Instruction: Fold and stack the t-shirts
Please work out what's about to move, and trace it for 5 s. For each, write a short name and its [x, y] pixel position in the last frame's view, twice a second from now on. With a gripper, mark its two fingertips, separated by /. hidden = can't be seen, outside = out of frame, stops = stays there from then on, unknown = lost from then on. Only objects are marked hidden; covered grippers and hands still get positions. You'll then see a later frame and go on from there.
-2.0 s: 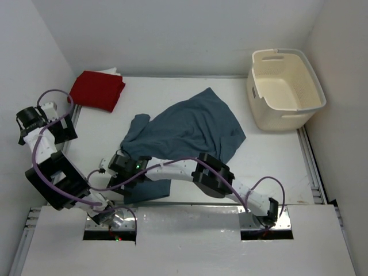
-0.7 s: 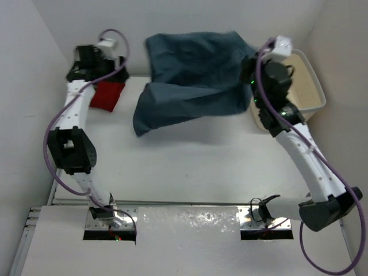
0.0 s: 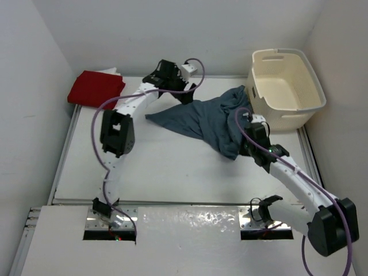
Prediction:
blue-grey t-shirt: [209, 120] [197, 130] [169, 142] [168, 143] [168, 142] [189, 56] [170, 104] [162, 142] stops
robot's left gripper: [183, 91]/[194, 102] [164, 117]/[175, 127] [150, 107]/[162, 116] [150, 115]/[161, 119] [155, 121]/[156, 121] [153, 40]/[154, 41] [152, 53]/[153, 54] [142, 129]/[149, 136] [141, 105]/[151, 108] [146, 104]/[151, 105] [149, 109]/[151, 110]
robot's right gripper: [241, 147]/[242, 147] [250, 165]/[251, 165] [235, 164]/[236, 164] [234, 161]/[235, 161] [235, 161]/[236, 161] [238, 63]/[239, 63] [231, 106]/[232, 106] [227, 155]/[228, 156] [228, 156]/[228, 156] [228, 157]/[229, 157] [230, 158]/[230, 158]

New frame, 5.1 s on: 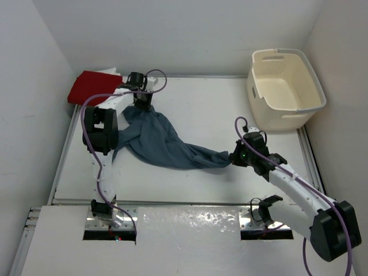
blue-grey t-shirt: [160, 143] [163, 124] [194, 80] [186, 108] [185, 118] [190, 117] [191, 117] [191, 117] [191, 118] [187, 135] [187, 132]
robot's left gripper: [150, 110]/[151, 110] [145, 77]/[146, 77] [98, 17]/[100, 18] [59, 37]/[61, 38] [115, 72]/[116, 72] [115, 85]/[127, 87] [149, 134]/[155, 146] [149, 154]/[154, 166] [147, 159]/[147, 160] [123, 173]/[123, 174] [121, 154]/[121, 155]
robot's right gripper: [230, 158]/[230, 158] [242, 120]/[243, 120] [287, 56]/[288, 56] [334, 62]/[335, 62] [231, 62]/[231, 62] [211, 76]/[228, 77] [232, 130]/[250, 129] [248, 153]/[265, 160] [255, 155]/[255, 155] [255, 175]/[255, 176] [254, 147]/[254, 147]

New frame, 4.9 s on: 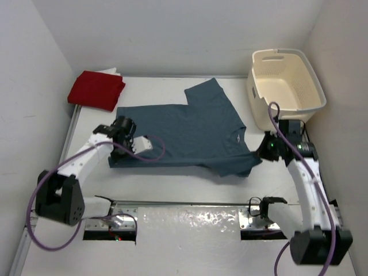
blue-grey t-shirt: [187, 132] [186, 129] [184, 128] [184, 128] [184, 128] [184, 128] [184, 128] [183, 126] stops
robot's left gripper: [118, 159]/[118, 160] [121, 142]/[122, 143] [116, 134]/[121, 139] [116, 135]/[120, 143] [119, 142]/[121, 148] [119, 144]/[119, 145] [120, 133]/[121, 134] [117, 129]/[119, 131] [92, 107]/[103, 109] [105, 144]/[118, 146] [111, 147]/[113, 147]
robot's right gripper: [255, 154]/[255, 154] [239, 129]/[240, 129] [236, 121]/[236, 121] [233, 119]/[233, 119] [233, 123]/[234, 123] [234, 122]/[234, 122] [231, 115]/[231, 115] [226, 112]/[227, 112] [224, 102]/[239, 100] [229, 151]/[247, 152] [234, 153]/[238, 155]

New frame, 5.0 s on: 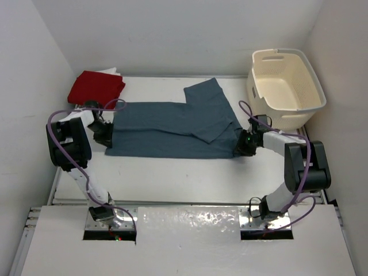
blue-grey t-shirt: [181, 125] [182, 143] [182, 150] stops
robot's left gripper: [111, 147]/[113, 147] [109, 162]/[110, 163] [100, 104]/[115, 113] [211, 159]/[209, 168] [216, 169]/[215, 174] [215, 164]/[214, 172] [213, 166]/[213, 167] [210, 145]/[210, 146] [202, 140]/[202, 141] [194, 141]/[196, 145] [156, 92]/[165, 96]
robot's right gripper: [234, 153]/[238, 155] [242, 178]/[243, 178] [237, 166]/[256, 172] [241, 171]/[252, 180] [242, 171]/[253, 179] [242, 172]/[253, 180] [242, 172]/[253, 180] [242, 173]/[253, 180] [245, 167]/[257, 173] [244, 162]/[258, 166] [222, 110]/[234, 109]

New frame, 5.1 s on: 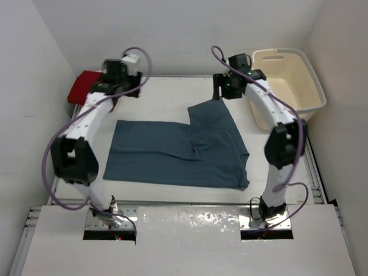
blue-grey t-shirt: [182, 150] [182, 150] [182, 149] [182, 148] [180, 149] [179, 151] [179, 156] [178, 160] [177, 159] stops
robot's left gripper: [132, 89]/[142, 92] [114, 126]/[127, 127] [113, 119]/[126, 119] [117, 119]/[127, 119] [123, 123]/[124, 123] [118, 127]/[119, 127] [113, 136]/[114, 136] [116, 146]/[117, 147] [115, 121]/[116, 121] [121, 116]/[121, 117] [119, 138]/[120, 139]
robot's right gripper: [215, 100]/[228, 99] [215, 98]/[227, 98] [215, 97]/[222, 98] [215, 97]/[216, 97] [215, 103]/[215, 103] [231, 128]/[232, 128] [239, 154]/[239, 154] [237, 167]/[238, 167] [234, 147]/[235, 147] [238, 127]/[239, 127] [239, 163]/[239, 163]

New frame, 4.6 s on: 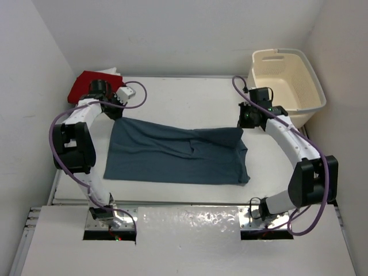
blue-grey t-shirt: [175, 155] [177, 158] [178, 160] [178, 160] [178, 160] [178, 160] [178, 161] [178, 163] [177, 163] [175, 158] [171, 142]
robot's left gripper: [121, 115]/[122, 116] [119, 140]/[120, 141] [108, 139]/[114, 150] [120, 146]/[124, 155] [118, 151]/[118, 152] [117, 149]/[118, 150] [115, 147]/[115, 148] [111, 147]/[113, 152] [99, 113]/[110, 122] [112, 137]/[121, 143] [105, 147]/[113, 151]
robot's right gripper: [238, 125]/[239, 125] [239, 164]/[239, 164] [233, 155]/[245, 155] [207, 143]/[216, 141] [207, 144]/[213, 143] [212, 149]/[213, 149] [209, 168]/[210, 168] [197, 174]/[209, 168] [221, 142]/[233, 141] [230, 145]/[237, 145] [204, 96]/[217, 97]

